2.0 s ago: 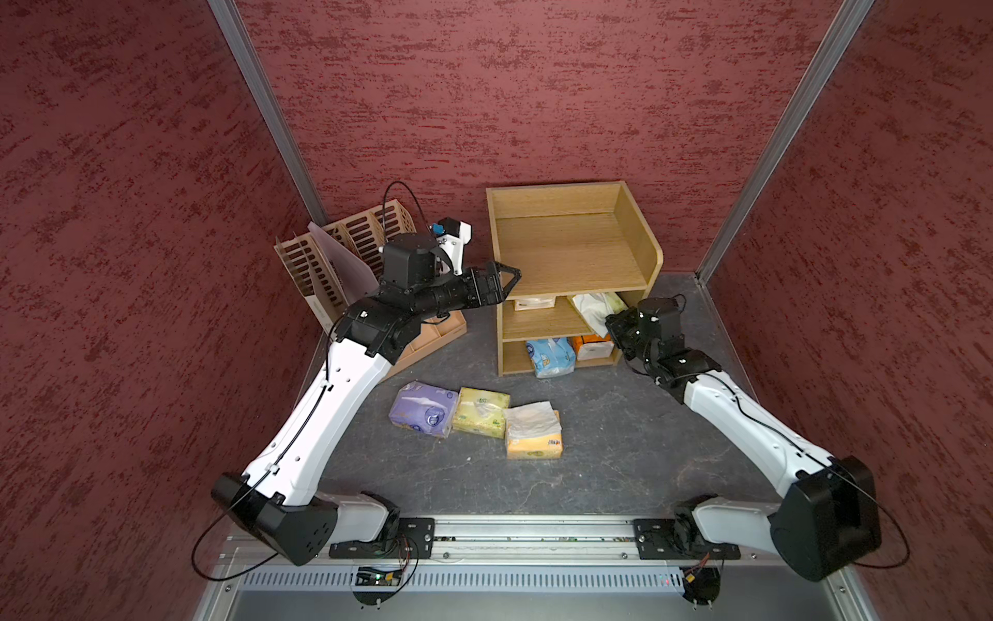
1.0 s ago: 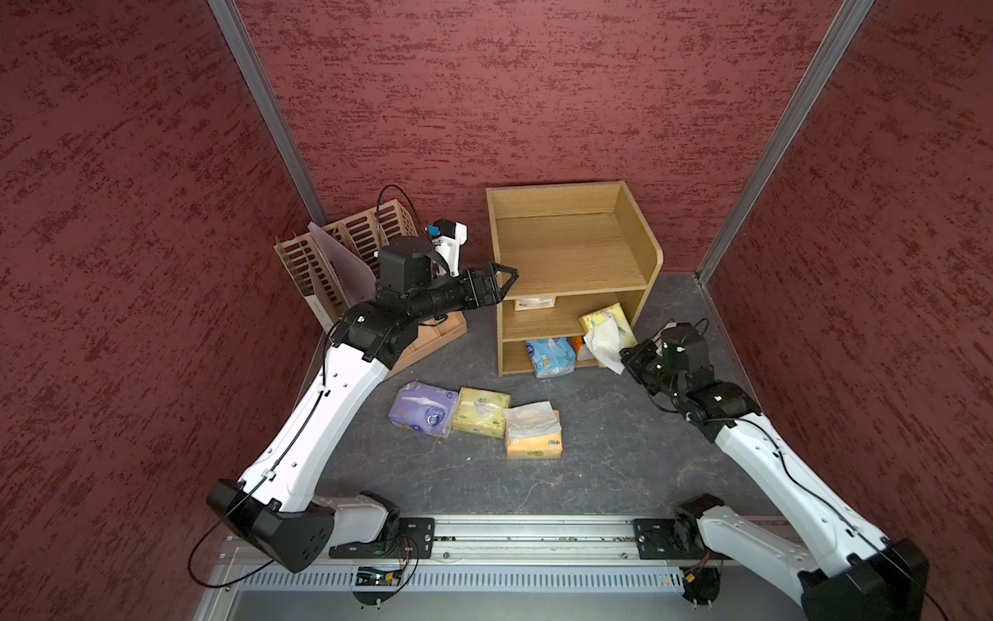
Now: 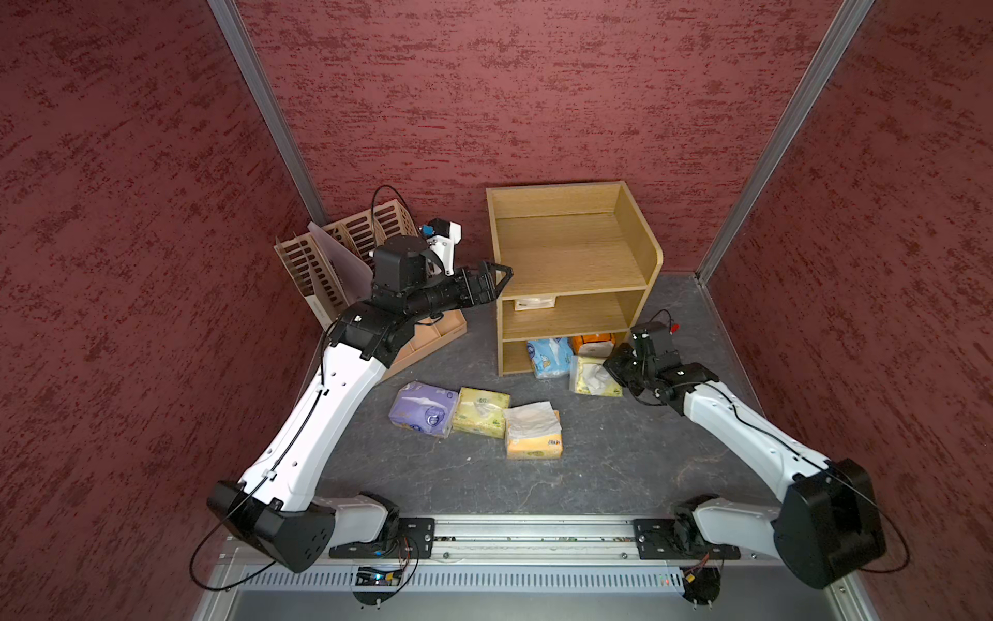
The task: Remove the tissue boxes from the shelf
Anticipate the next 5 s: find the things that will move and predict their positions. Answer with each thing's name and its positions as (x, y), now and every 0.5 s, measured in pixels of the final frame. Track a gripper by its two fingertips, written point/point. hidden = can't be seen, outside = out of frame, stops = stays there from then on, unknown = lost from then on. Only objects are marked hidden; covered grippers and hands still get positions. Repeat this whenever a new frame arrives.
yellow-green tissue pack: (596, 377) (594, 385) (599, 393) (611, 409) (627, 418) (627, 419) (614, 421) (588, 421) stops
robot's left gripper: (478, 279)/(511, 272) (468, 276)/(500, 268) (469, 279)/(501, 270) (471, 283)/(502, 274) (471, 284)/(502, 275) (465, 283)/(497, 274) (465, 287)/(497, 278) (466, 286)/(498, 277) (466, 286)/(498, 276) (470, 266)/(499, 255) (475, 260)/(504, 250)
robot's right gripper: (607, 363)/(607, 363) (594, 364)/(594, 364) (591, 370)/(605, 386) (609, 391)/(625, 410) (648, 386)/(670, 406) (635, 397)/(653, 410) (624, 405)/(638, 420) (596, 410)/(611, 424) (604, 389)/(623, 404) (588, 328)/(600, 342) (569, 295)/(575, 309)

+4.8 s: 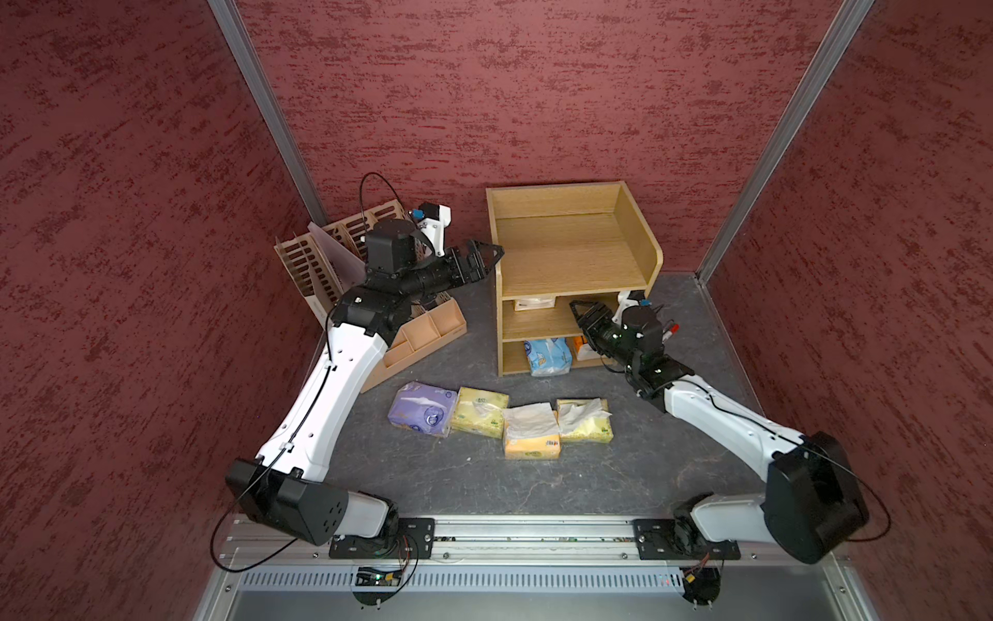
pale orange tissue pack: (534, 297) (531, 296) (528, 295) (525, 295) (523, 297) (523, 295) (523, 294) (523, 293) (531, 309) (558, 334) (603, 345)
robot's right gripper: (572, 302)/(580, 316) (564, 297)/(569, 311) (552, 282)/(557, 296) (545, 283)/(547, 289) (546, 295)/(546, 295) (543, 298)/(552, 311) (533, 285)/(542, 298) (535, 289)/(535, 289) (547, 315)/(547, 315) (580, 349)/(580, 349) (629, 359)/(629, 359)

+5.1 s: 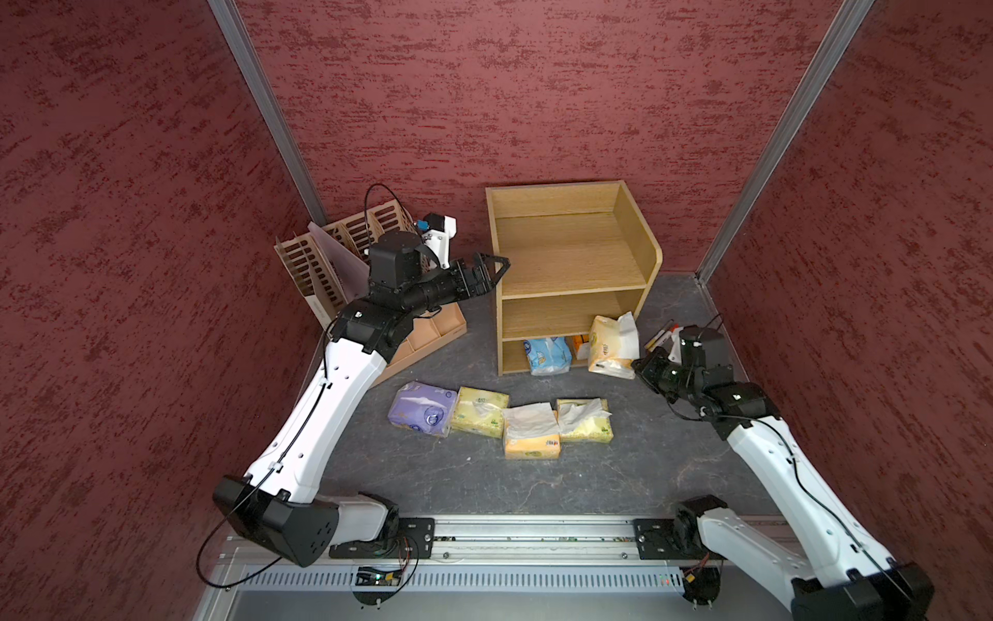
pale orange tissue pack: (613, 346) (625, 404) (631, 412) (638, 421) stops
robot's right gripper: (634, 364)/(634, 364) (643, 397)/(643, 397) (654, 419)/(657, 422) (664, 401)/(686, 418) (619, 409)/(636, 420) (634, 420)/(652, 429) (631, 401)/(643, 409) (609, 410)/(616, 416) (605, 370)/(618, 385) (573, 355)/(583, 369) (556, 354)/(565, 368)

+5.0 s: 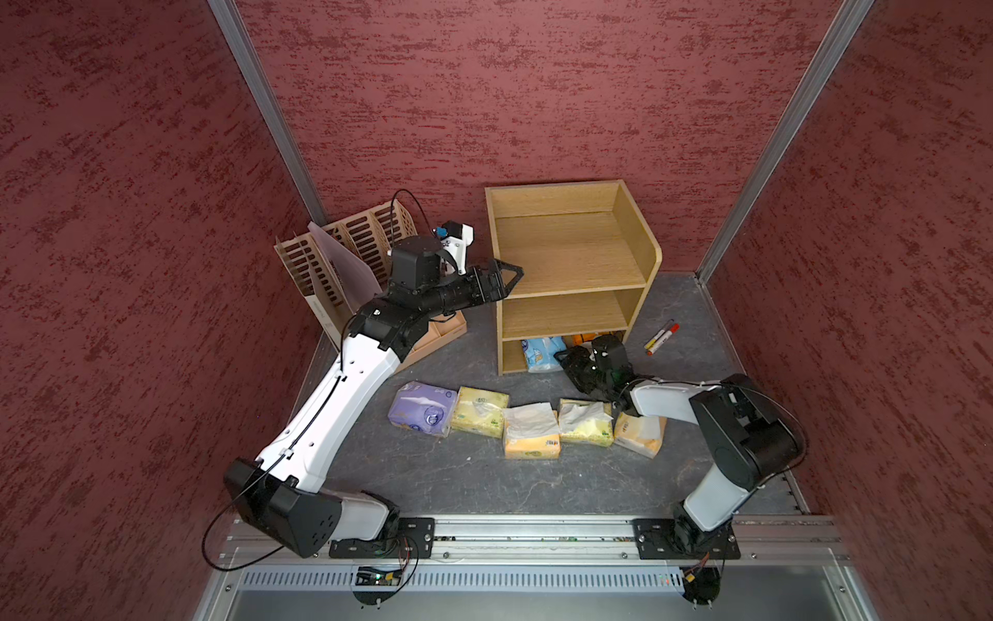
yellow-green tissue pack: (585, 422) (585, 422) (587, 427) (593, 439) (600, 453) stops
blue tissue pack: (545, 349) (547, 352) (554, 366) (568, 393) (574, 402) stops
robot's right gripper: (556, 354)/(565, 368) (559, 364)/(559, 365) (575, 378)/(575, 378) (595, 402)/(595, 402) (603, 411)/(603, 411) (590, 398)/(609, 401) (596, 388)/(608, 402) (594, 352)/(602, 368) (593, 344)/(597, 360) (592, 333)/(596, 350) (593, 335)/(597, 352)

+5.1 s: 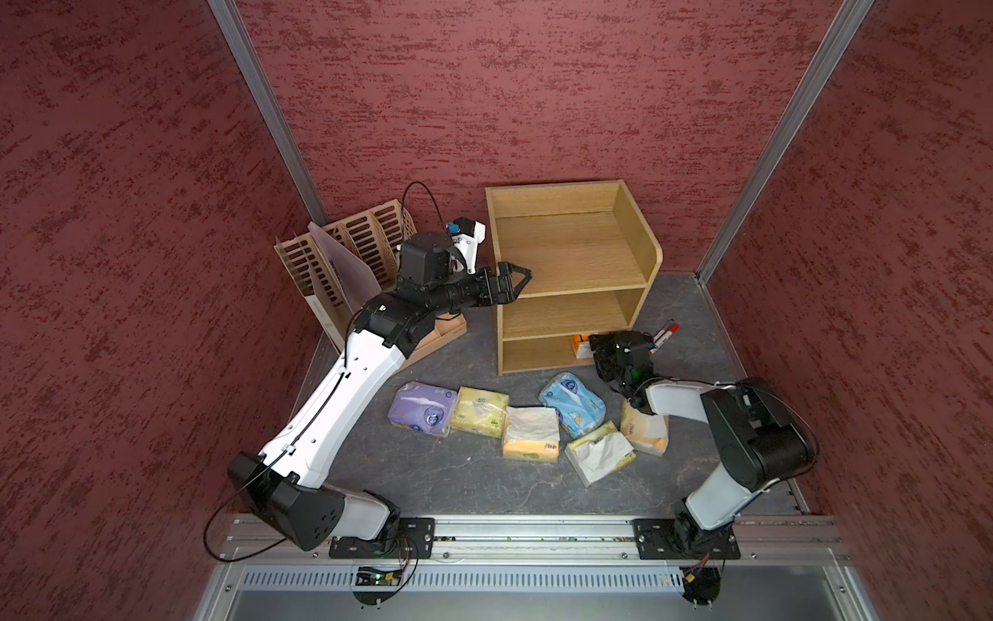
yellow-green tissue pack: (600, 453) (600, 453) (600, 453) (600, 455) (600, 463) (599, 472) stops
pale orange tissue pack: (645, 425) (645, 424) (645, 424) (648, 429) (657, 442) stops
bright orange tissue pack: (593, 343) (590, 344) (587, 354) (595, 376) (604, 394) (605, 401) stops
robot's left gripper: (498, 279)/(532, 276) (498, 287)/(531, 286) (504, 287)/(536, 286) (505, 286)/(537, 284) (508, 281)/(540, 279) (502, 278)/(535, 276) (455, 267)/(489, 260) (393, 279)/(432, 267) (368, 312)/(409, 298) (354, 341)/(394, 330) (368, 353)/(404, 344)
robot's right gripper: (593, 336)/(597, 352) (594, 343)/(594, 343) (603, 363)/(603, 363) (619, 405)/(619, 405) (624, 420)/(624, 420) (624, 432)/(624, 432) (610, 424)/(633, 435) (621, 362)/(662, 378) (657, 334)/(695, 357) (662, 330)/(703, 345) (670, 329)/(712, 341)

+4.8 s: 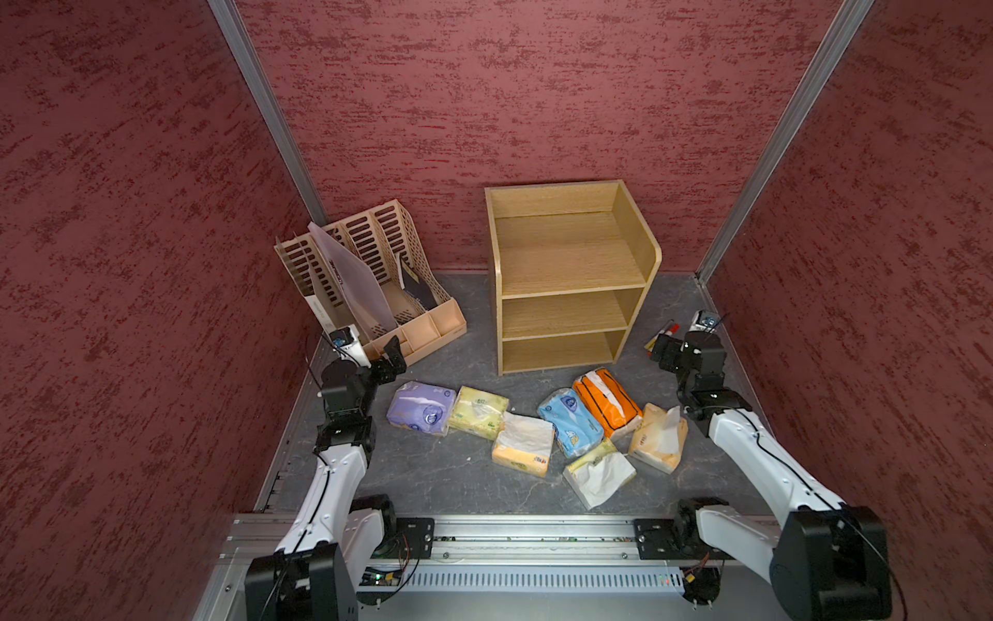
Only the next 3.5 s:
robot's left gripper: (359, 348)/(397, 338) (377, 354)/(414, 349) (380, 343)/(420, 341) (383, 353)/(422, 353) (387, 354)/(425, 353) (392, 342)/(428, 343) stops
robot's right gripper: (663, 336)/(705, 348) (669, 325)/(710, 337) (654, 348)/(693, 356) (646, 348)/(684, 355) (643, 348)/(680, 354) (640, 347)/(677, 351) (632, 344)/(669, 345) (632, 344)/(669, 346)

